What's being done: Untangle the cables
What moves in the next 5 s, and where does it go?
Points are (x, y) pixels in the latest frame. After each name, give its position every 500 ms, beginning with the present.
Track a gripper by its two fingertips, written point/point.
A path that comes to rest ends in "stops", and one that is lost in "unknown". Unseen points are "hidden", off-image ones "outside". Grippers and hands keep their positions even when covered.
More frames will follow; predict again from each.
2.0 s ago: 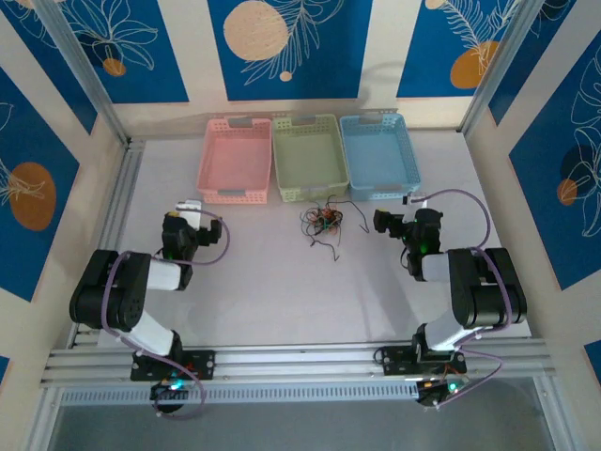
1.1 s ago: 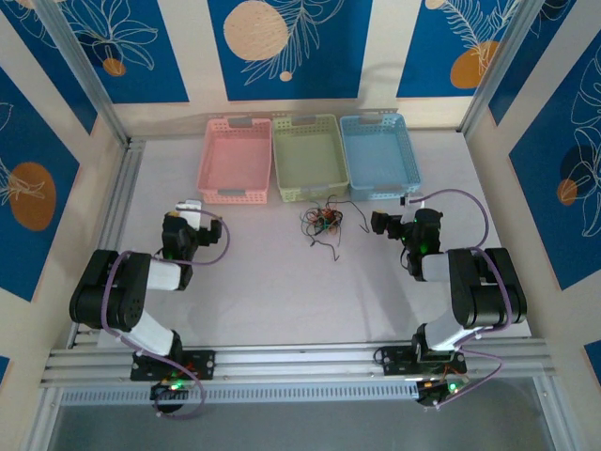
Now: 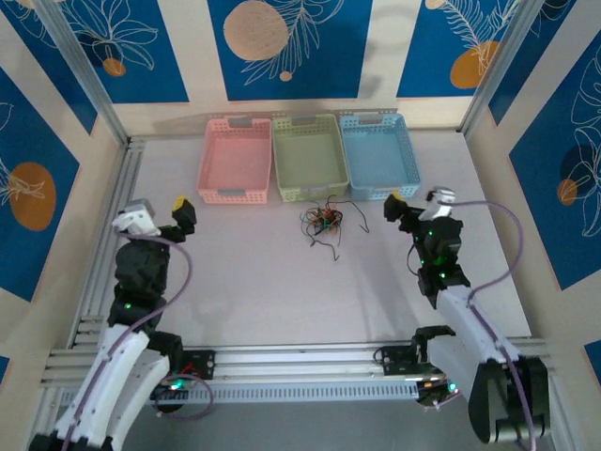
tangled cable bundle: (322, 220) (321, 220) (319, 219) (318, 219) (317, 218) (317, 218) (314, 229) (288, 267) (282, 268) stops
thin black cable: (321, 220) (320, 220) (319, 219) (318, 219) (317, 218) (317, 218) (315, 229) (290, 267) (285, 267) stops
black cable: (335, 213) (335, 214) (334, 214) (333, 214) (332, 215) (330, 214) (328, 224) (303, 259) (297, 259) stops
robot's left gripper: (144, 204)/(181, 196) (173, 220)/(206, 215) (175, 241)/(209, 241) (175, 243)/(209, 245) (175, 244)/(208, 245) (176, 244)/(209, 245) (177, 244)/(210, 246) (200, 245)/(224, 246) (211, 248)/(232, 247) (242, 259)/(262, 260) (254, 240)/(273, 241)
robot's right gripper: (396, 193)/(428, 199) (379, 196)/(402, 208) (321, 209)/(349, 216) (311, 210)/(340, 215) (313, 215)/(335, 218) (314, 215)/(326, 217) (317, 223)/(320, 223) (288, 262)/(291, 261) (276, 255)/(295, 252) (300, 236)/(315, 237) (306, 239)/(320, 240)

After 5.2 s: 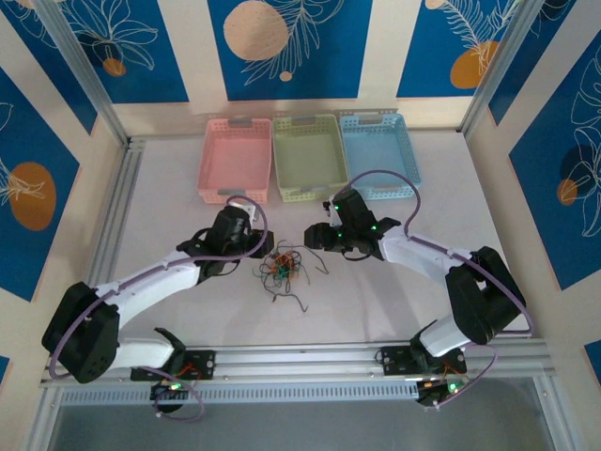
tangled cable bundle: (281, 268) (281, 268) (276, 261) (269, 250) (261, 239) (261, 242) (261, 240) (267, 225) (267, 232) (267, 241) (271, 255)
thin black cable: (284, 267) (284, 267) (279, 260) (272, 249) (265, 238) (264, 241) (265, 239) (272, 224) (273, 230) (272, 239) (276, 253)
black cable: (295, 259) (295, 259) (291, 254) (283, 245) (276, 236) (278, 241) (282, 240) (300, 223) (316, 226) (320, 234) (323, 247)
robot's left gripper: (260, 237)/(272, 238) (263, 236)/(270, 236) (266, 227)/(267, 227) (262, 200)/(262, 200) (257, 203)/(258, 203) (255, 204)/(256, 205) (256, 204)/(256, 204) (212, 198)/(213, 198) (182, 215)/(182, 215) (156, 225)/(157, 225) (208, 228)/(209, 228)
robot's right gripper: (307, 240)/(320, 241) (306, 239)/(320, 240) (307, 239)/(320, 239) (303, 246)/(316, 242) (303, 236)/(314, 227) (295, 249)/(301, 239) (292, 243)/(294, 242) (357, 213)/(357, 213) (385, 224)/(385, 224) (390, 230)/(390, 230) (389, 230)/(389, 230)

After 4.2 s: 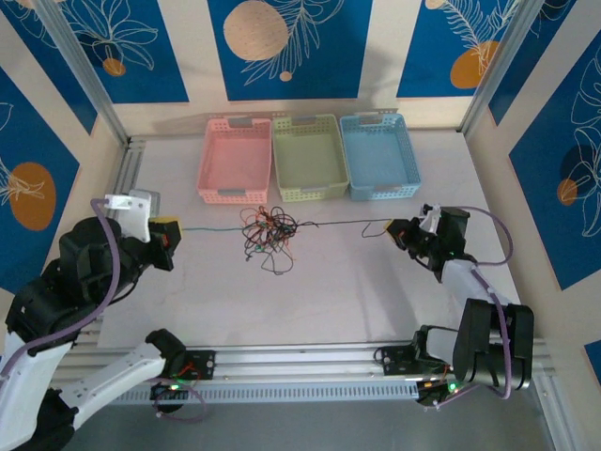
tangled cable bundle: (264, 233) (268, 246) (273, 260) (277, 272) (277, 272) (277, 272) (273, 267) (267, 260) (260, 252) (251, 241) (239, 241)
thin black cable: (270, 231) (274, 245) (277, 258) (280, 271) (280, 271) (280, 271) (286, 263) (293, 254) (307, 246) (328, 235) (331, 231)
black cable: (318, 226) (322, 240) (325, 253) (328, 265) (328, 265) (328, 265) (329, 269) (330, 275) (313, 278) (285, 281) (270, 279)
robot's left gripper: (174, 219)/(175, 219) (160, 226)/(162, 226) (239, 237)/(240, 237) (246, 238)/(247, 238) (248, 241)/(248, 241) (247, 239)/(248, 240) (246, 240)/(247, 240) (205, 240)/(206, 240) (171, 245)/(172, 245) (154, 228)/(155, 229) (158, 190)/(159, 190)
robot's right gripper: (387, 226)/(387, 226) (392, 231)/(392, 232) (380, 221)/(387, 228) (336, 243)/(345, 246) (283, 252)/(291, 254) (281, 261)/(290, 263) (282, 259)/(282, 259) (337, 234)/(338, 234) (409, 237)/(410, 237) (438, 231)/(438, 231) (459, 227)/(459, 227)

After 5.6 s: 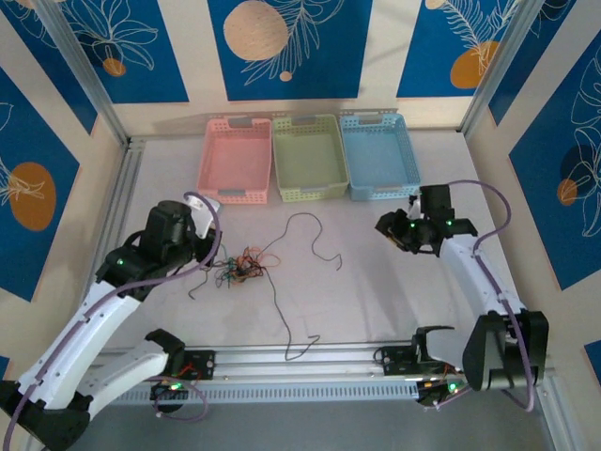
tangled cable bundle: (238, 268) (238, 268) (238, 268) (238, 268) (238, 268) (238, 268) (238, 268) (272, 246) (265, 245) (246, 247) (239, 247)
thin black cable: (299, 238) (299, 238) (299, 238) (298, 238) (298, 237) (298, 237) (287, 237) (309, 218) (378, 221) (388, 216) (381, 182)
black cable: (283, 311) (283, 311) (283, 311) (283, 311) (283, 311) (283, 311) (283, 311) (294, 293) (295, 280) (293, 263) (292, 256)
robot's left gripper: (217, 231)/(218, 231) (219, 234)/(220, 235) (221, 235)/(221, 235) (221, 234)/(222, 235) (221, 234)/(222, 235) (221, 234)/(222, 235) (221, 234)/(222, 235) (219, 234)/(220, 234) (198, 228)/(199, 228) stops
robot's right gripper: (379, 227)/(388, 235) (290, 243)/(299, 247) (266, 239)/(273, 243) (266, 243)/(273, 246) (264, 237)/(272, 241) (265, 244)/(273, 248) (267, 245)/(267, 245) (303, 221)/(303, 221) (416, 229)/(417, 229) (397, 222)/(397, 222) (402, 142)/(402, 142)

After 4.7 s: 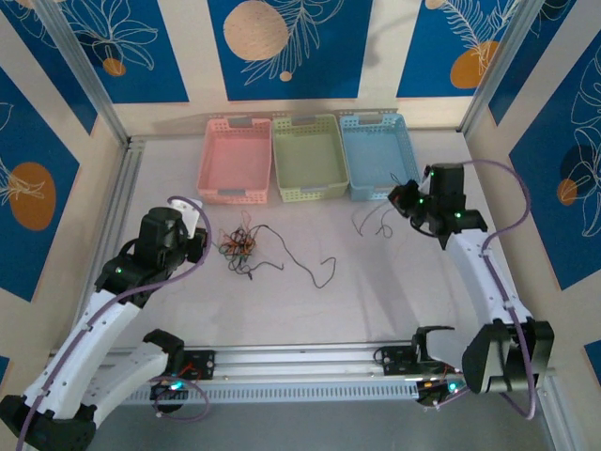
thin black cable: (380, 212) (382, 167) (375, 129) (349, 120) (377, 133) (374, 152) (368, 158) stops
robot's right gripper: (392, 196)/(392, 196) (404, 119)/(404, 119) (384, 86)/(384, 87) (382, 83)/(382, 84) (390, 92)/(390, 92) (387, 131)/(388, 131) (350, 170)/(358, 173) (271, 239)/(280, 237) (275, 236)/(285, 233) (275, 239)/(279, 237) (278, 239)/(278, 239)

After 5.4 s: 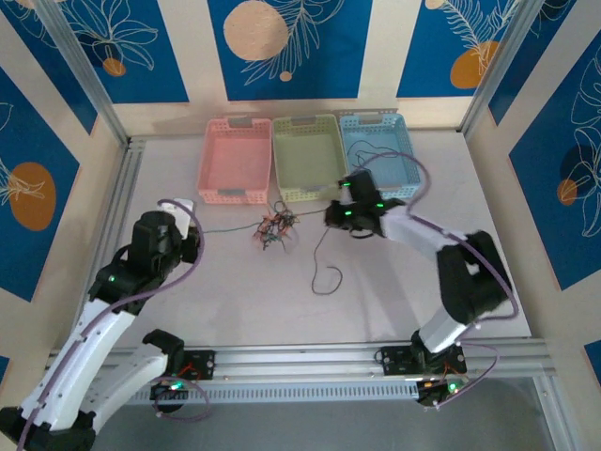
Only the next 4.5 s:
tangled cable bundle: (271, 226) (187, 278) (195, 276) (197, 276) (197, 276) (198, 277) (233, 275) (286, 274) (295, 277) (297, 279)
black cable: (316, 244) (388, 251) (380, 199) (380, 135) (375, 139) (376, 159) stops
robot's left gripper: (191, 227)/(192, 227) (167, 223)/(168, 223) (184, 226)/(185, 226) (191, 228)/(192, 228) (193, 228)/(194, 228) (195, 227)/(196, 228) (228, 230)/(229, 230) (277, 220)/(277, 220) (267, 234)/(268, 234) (261, 241)/(262, 241)
robot's right gripper: (328, 218)/(328, 218) (403, 232)/(403, 232) (391, 172)/(392, 173) (406, 86)/(406, 86) (396, 109)/(396, 109) (392, 142)/(398, 149) (370, 206)/(378, 212) (333, 238)/(340, 242) (308, 251)/(316, 254) (310, 273)/(318, 277)

